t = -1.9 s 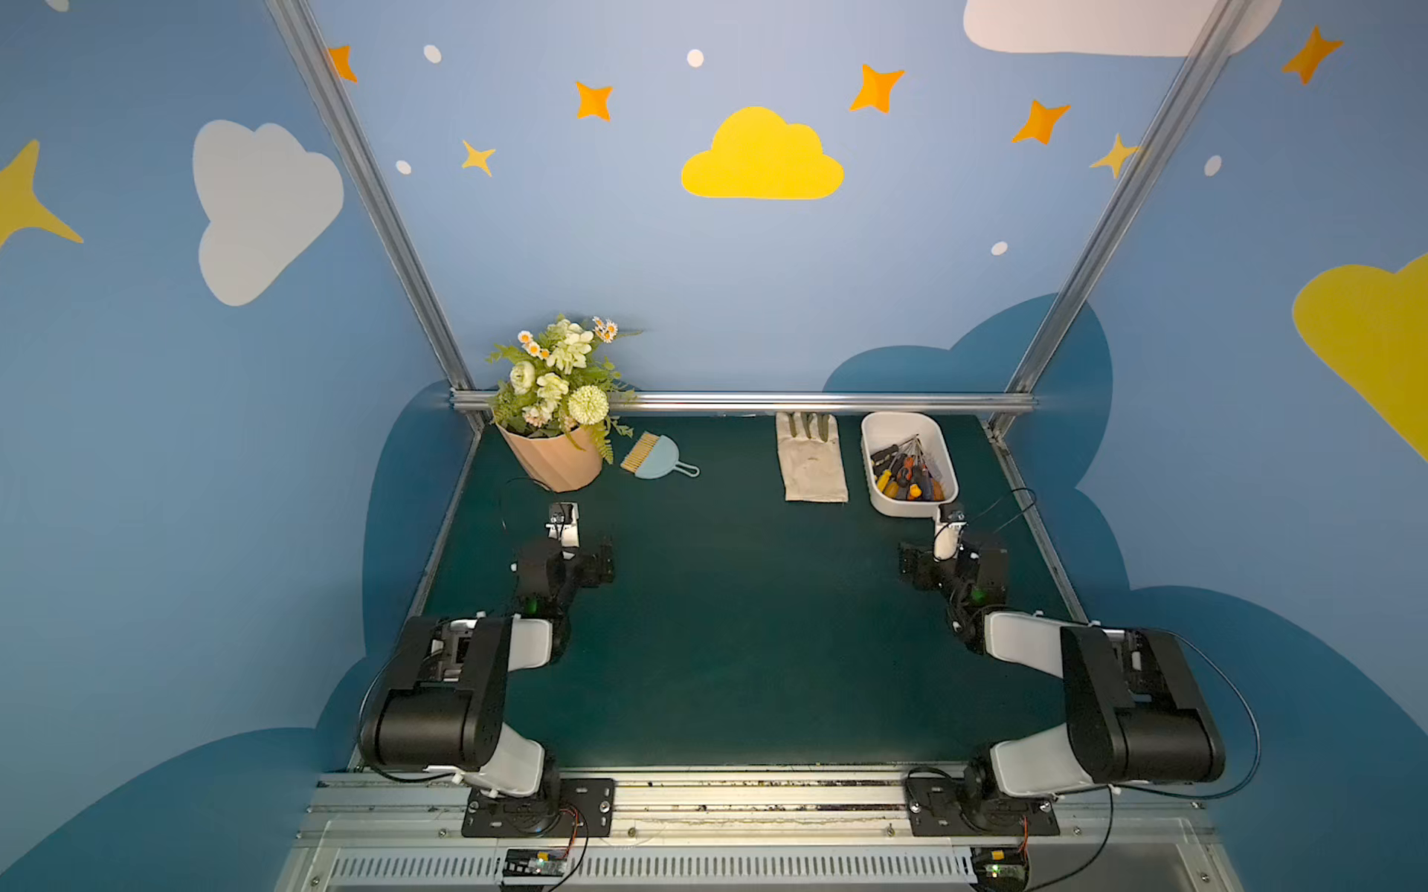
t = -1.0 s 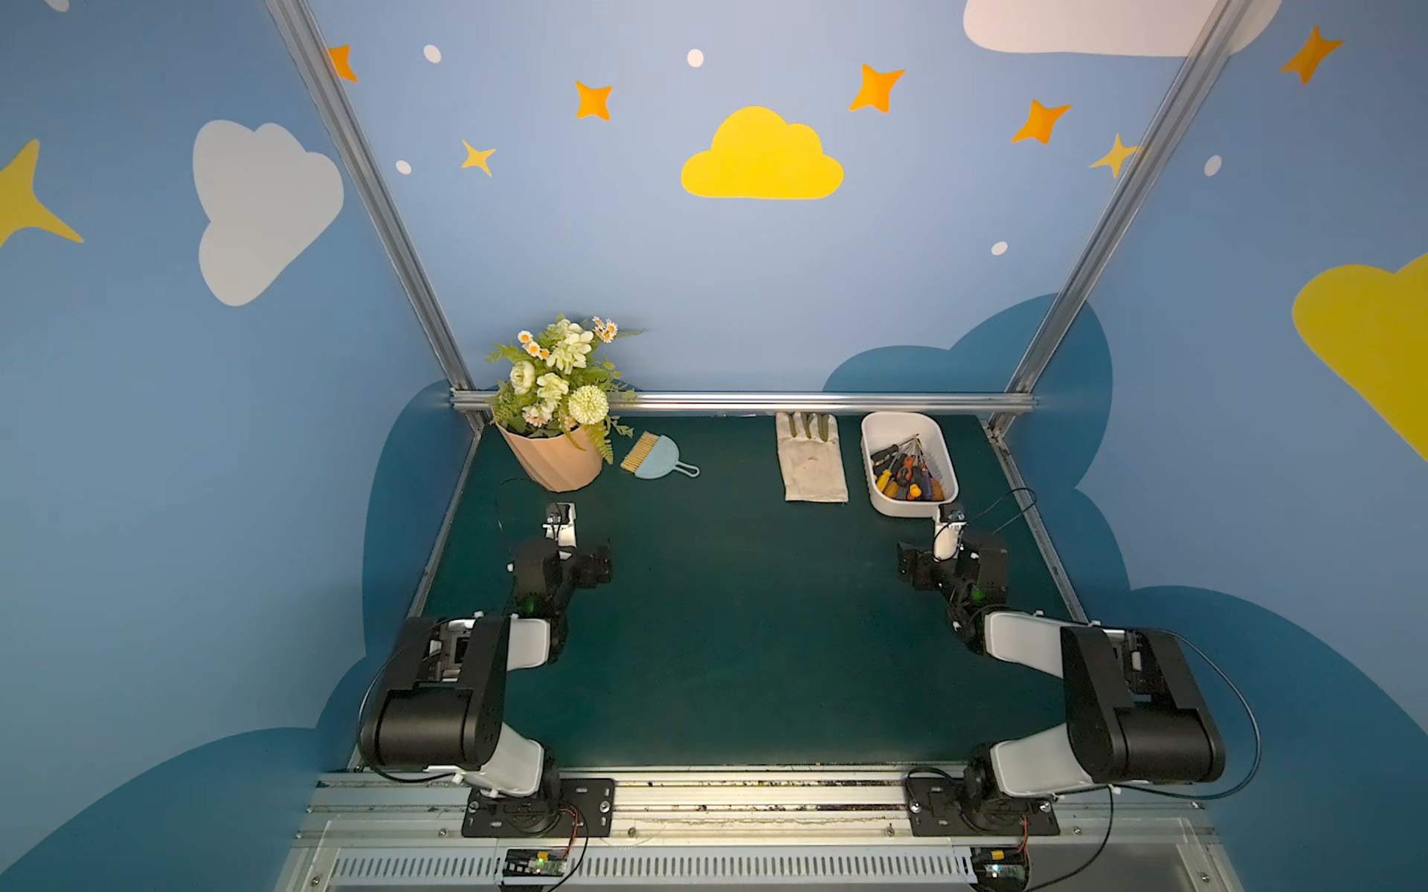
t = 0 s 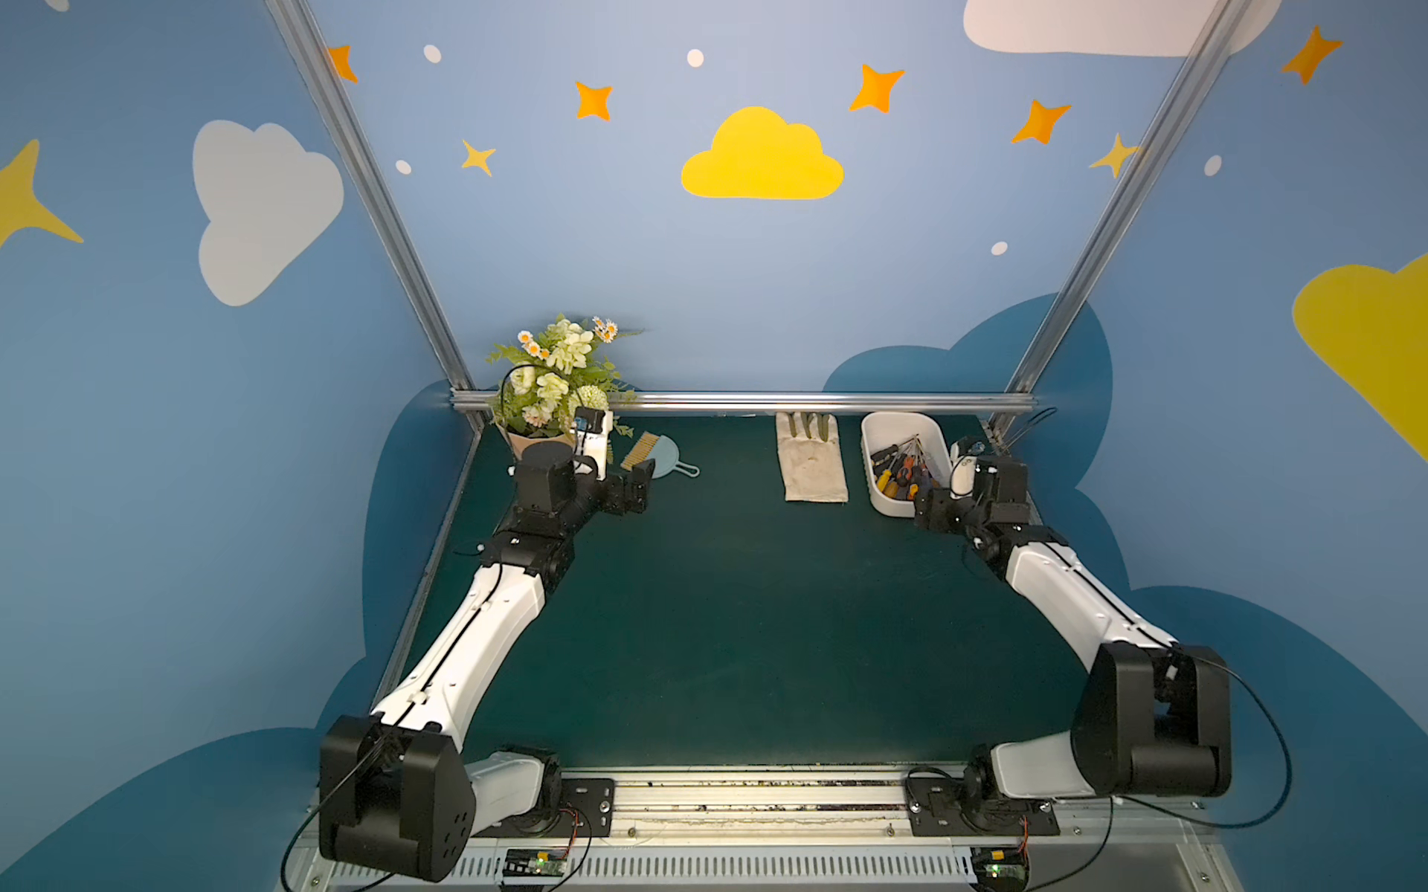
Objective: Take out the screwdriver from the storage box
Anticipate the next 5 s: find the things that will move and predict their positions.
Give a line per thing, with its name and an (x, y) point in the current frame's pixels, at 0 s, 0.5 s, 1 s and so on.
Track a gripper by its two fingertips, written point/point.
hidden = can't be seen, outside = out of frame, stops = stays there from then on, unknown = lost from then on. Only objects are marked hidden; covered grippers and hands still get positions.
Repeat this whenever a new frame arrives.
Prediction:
white storage box: (908, 464) (908, 464) (908, 464) (908, 464) (908, 465) (905, 481) (898, 518) (877, 556) (829, 561) (792, 554) (779, 551)
black screwdriver with yellow cap: (910, 471) (910, 471) (910, 471) (911, 471) (912, 471) (910, 486) (903, 524) (883, 563) (836, 569) (799, 563) (783, 560)
blue and red screwdriver: (921, 473) (921, 473) (921, 473) (922, 473) (923, 474) (921, 491) (914, 530) (896, 568) (849, 572) (812, 566) (797, 564)
orange and black screwdriver: (908, 464) (908, 464) (908, 464) (908, 464) (908, 465) (905, 481) (898, 518) (878, 555) (831, 558) (794, 552) (781, 551)
robot's left gripper: (598, 450)/(652, 462) (658, 460)/(707, 477) (675, 484)/(722, 500) (675, 490)/(722, 503) (673, 497)/(721, 509) (673, 498)/(720, 510) (673, 492)/(721, 504) (673, 489)/(722, 502) (676, 499)/(725, 511) (685, 506)/(733, 517) (694, 521)/(742, 530)
robot's right gripper: (921, 495)/(966, 498) (957, 493)/(994, 508) (958, 482)/(985, 493) (949, 488)/(969, 497) (946, 492)/(948, 493) (949, 504)/(950, 505) (941, 546)/(943, 547) (926, 588)/(928, 588) (876, 595)/(878, 595) (833, 584)/(834, 584) (808, 585)/(826, 587)

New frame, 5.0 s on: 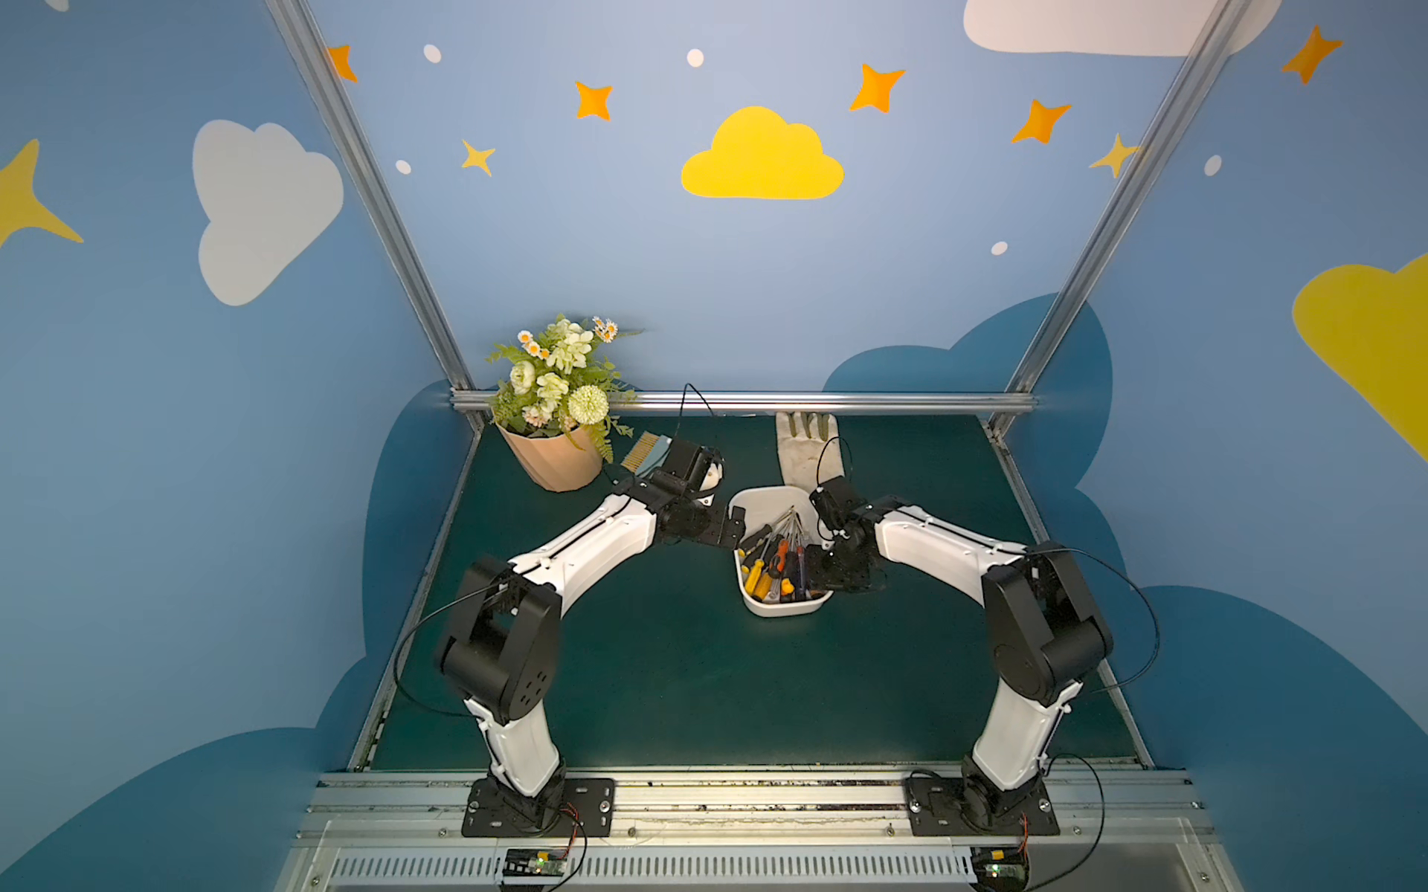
robot's left gripper: (694, 521)/(742, 530) (700, 533)/(748, 539) (707, 547)/(752, 549) (714, 549)/(748, 549) (720, 555)/(744, 555) (732, 557)/(744, 556) (740, 553)/(743, 553) (734, 553)/(737, 552) (719, 552)/(721, 551) (714, 551)/(717, 550) (702, 548)/(705, 547)
robot's right gripper: (808, 585)/(826, 587) (806, 575)/(830, 576) (807, 562)/(833, 560) (789, 565)/(814, 560) (788, 582)/(812, 577) (787, 588)/(812, 585) (785, 581)/(805, 580) (787, 578)/(799, 577) (776, 575)/(788, 574) (768, 569)/(780, 568) (768, 556)/(779, 554)

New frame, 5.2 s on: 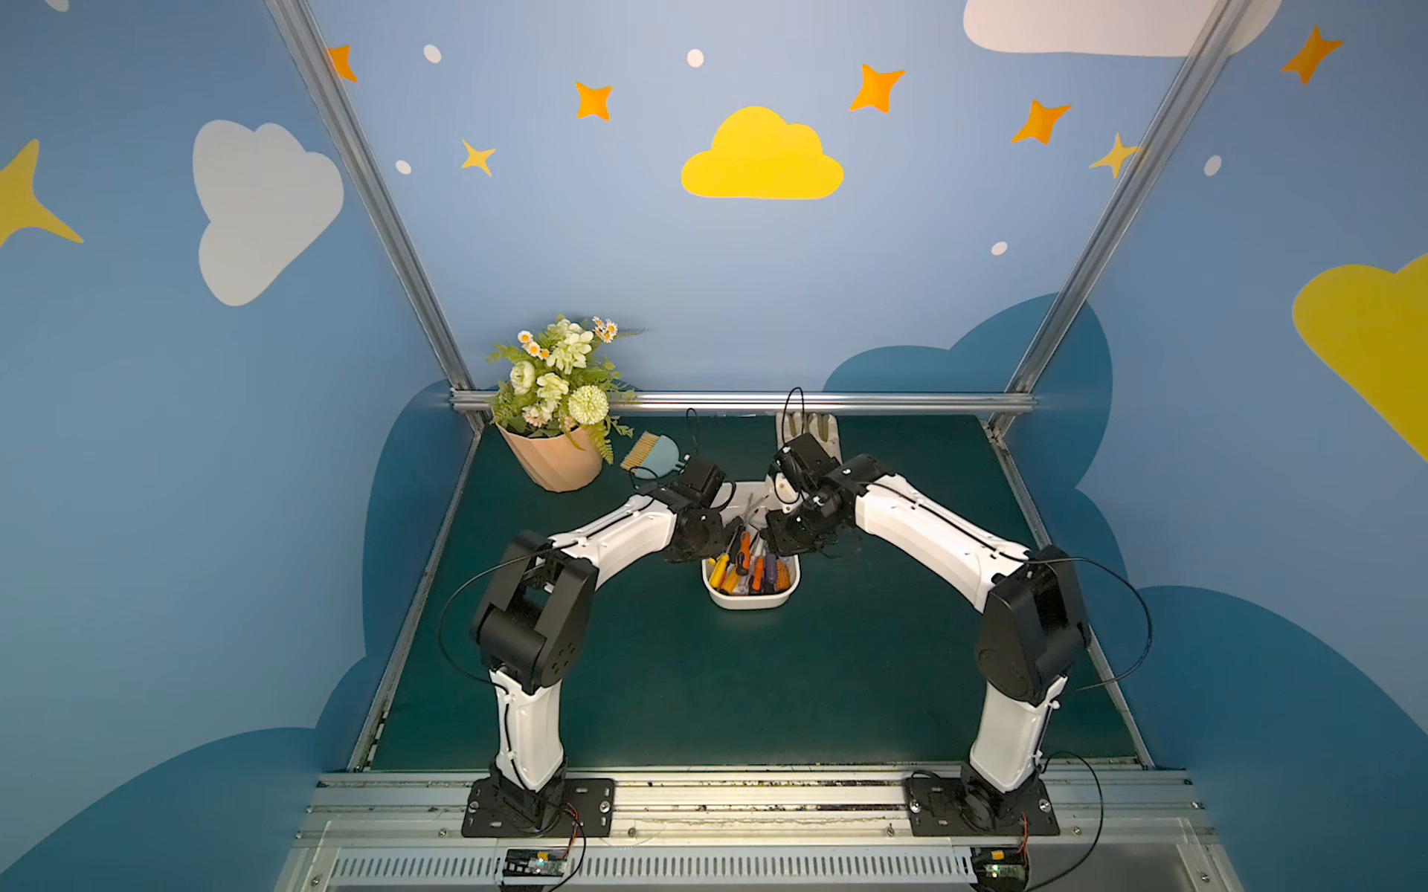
white storage box: (752, 544) (752, 544) (752, 544) (750, 545) (747, 546) (747, 546) (744, 547) (730, 548) (714, 546) stops
black screwdriver with yellow cap: (759, 555) (759, 555) (758, 555) (755, 555) (754, 555) (753, 555) (750, 556) (745, 553) (750, 534) (798, 526) (855, 552)
blue and red screwdriver: (770, 560) (770, 560) (770, 560) (769, 560) (768, 560) (768, 560) (764, 561) (750, 561) (732, 559) stops
orange and black screwdriver: (756, 560) (754, 560) (751, 557) (746, 553) (743, 553) (743, 553) (740, 554) (732, 557) stops
robot's left gripper: (702, 548)/(705, 547) (702, 548)/(705, 547) (702, 548)/(705, 547) (693, 538)/(702, 536) (695, 528)/(712, 524) (704, 530)/(705, 530) (699, 532)/(701, 532) (680, 535)/(682, 535) (667, 535)/(669, 535) stops
robot's right gripper: (770, 548)/(782, 546) (762, 577)/(773, 575) (754, 568)/(773, 564) (751, 569)/(773, 565) (748, 571)/(768, 569) (746, 578)/(764, 576) (743, 579)/(756, 577) (743, 580)/(754, 578) (739, 564)/(749, 562) (813, 543)/(824, 542) (853, 575)/(865, 575)

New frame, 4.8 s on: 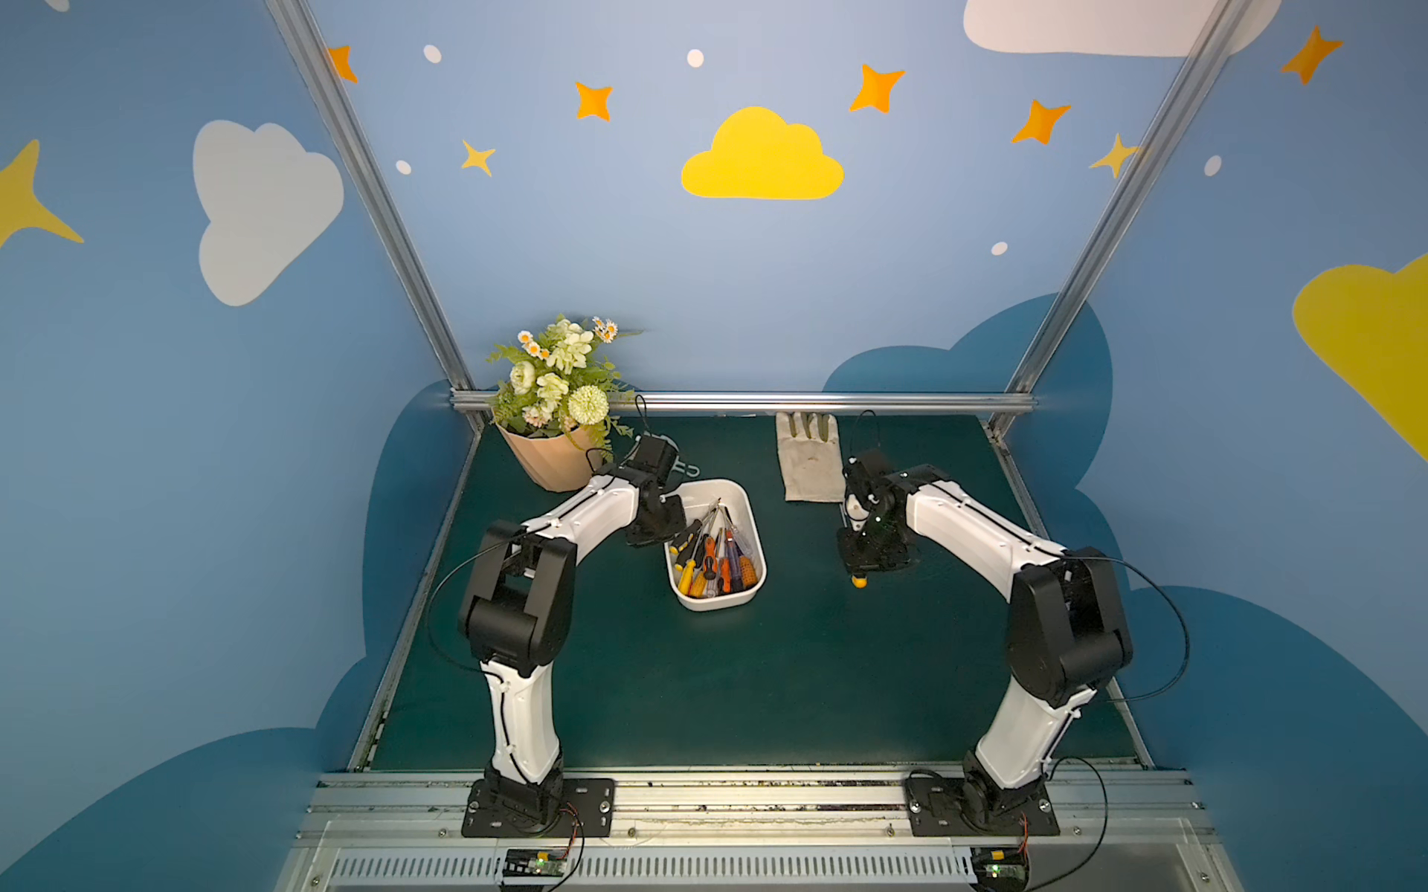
robot's right gripper: (851, 569)/(862, 568) (854, 581)/(865, 580) (854, 588)/(866, 588) (848, 591)/(872, 590) (844, 576)/(872, 572) (776, 550)/(804, 541) (730, 550)/(752, 544) (719, 561)/(737, 558) stops

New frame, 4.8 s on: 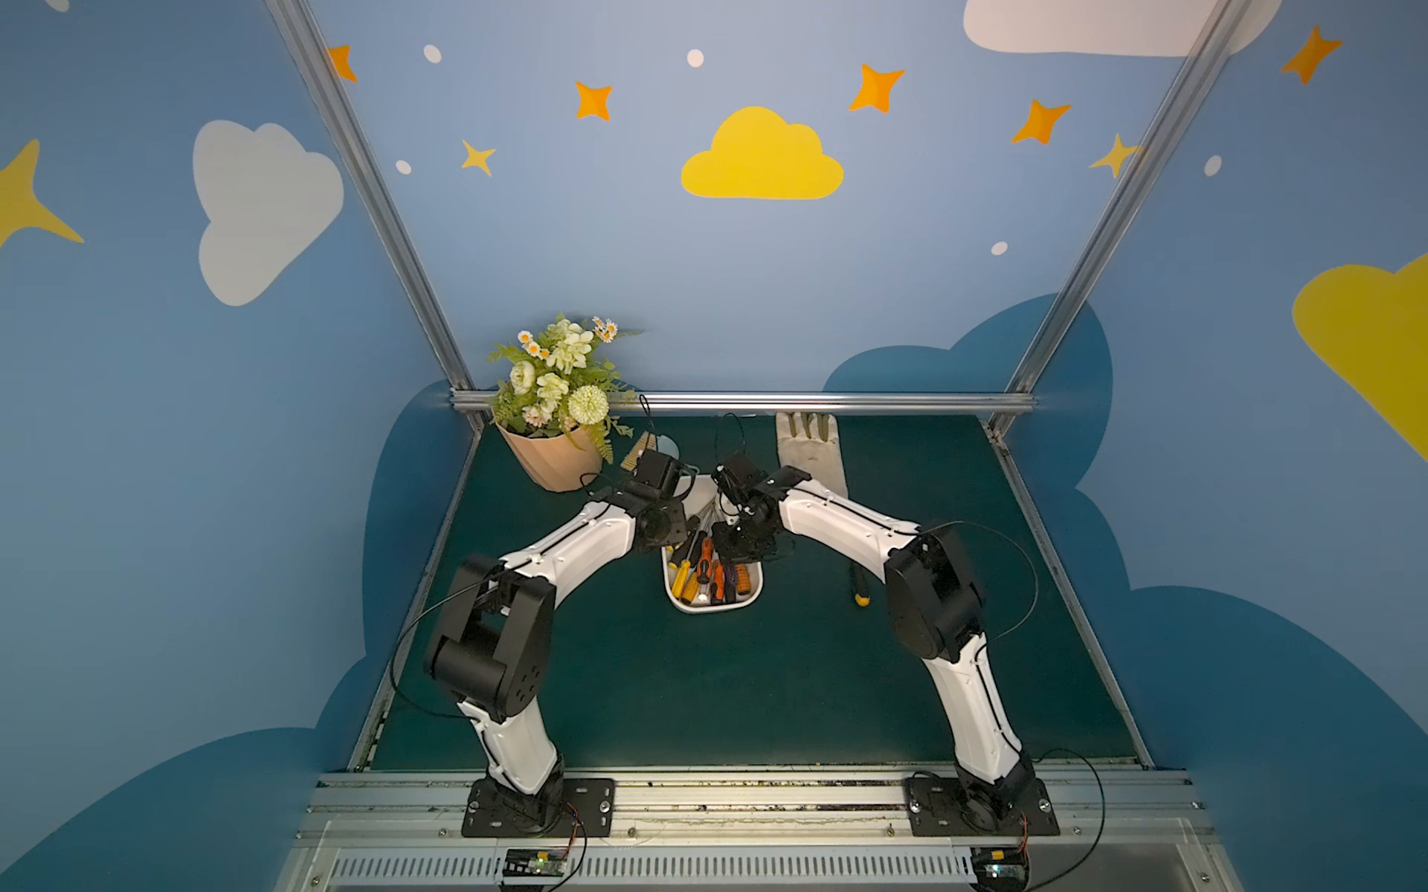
blue and red screwdriver: (732, 555) (734, 548) (739, 536) (765, 531) (821, 537) (876, 542) (887, 560) (884, 571) stops
robot's right gripper: (724, 560)/(731, 559) (732, 557)/(738, 556) (733, 542)/(740, 541) (758, 531)/(765, 529) (826, 520)/(834, 519) (886, 542)/(894, 543) (884, 576)/(891, 576) (881, 582)/(888, 581) (879, 583)/(886, 583) (876, 583)/(889, 583) (877, 558)/(897, 558)

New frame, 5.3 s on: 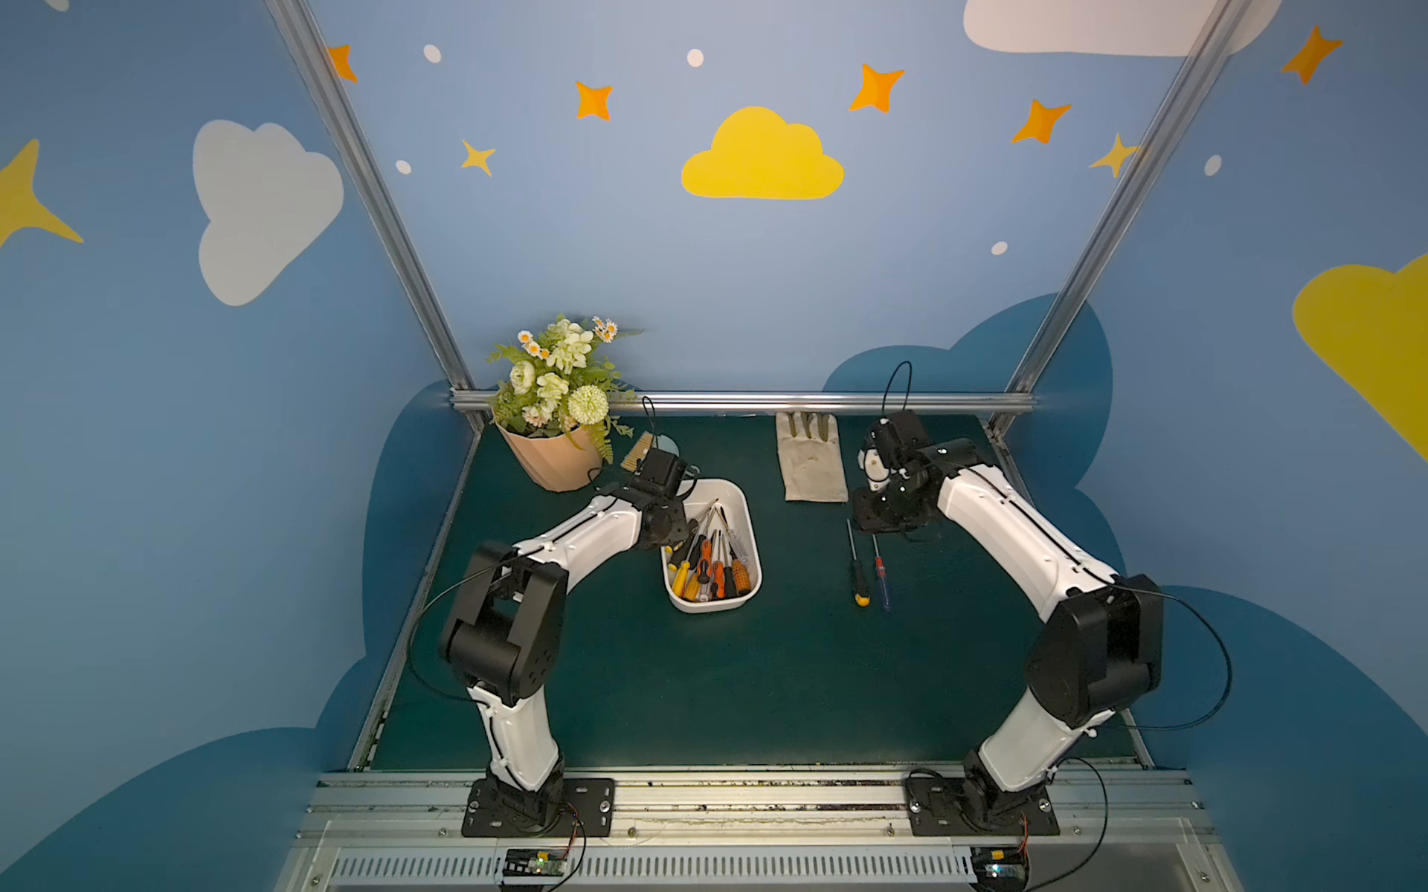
orange and black screwdriver: (716, 566) (716, 569) (718, 571) (718, 571) (719, 570) (724, 564) (730, 556) (771, 538) (853, 541) (902, 556) (905, 571)
robot's right gripper: (854, 524)/(877, 522) (765, 532)/(788, 527) (712, 558)/(734, 555) (707, 565)/(730, 563) (705, 567)/(725, 565) (712, 571)/(722, 569) (719, 562)/(728, 560) (751, 537)/(761, 535) (849, 542)/(859, 542) (894, 563)/(906, 564) (900, 581)/(911, 582)

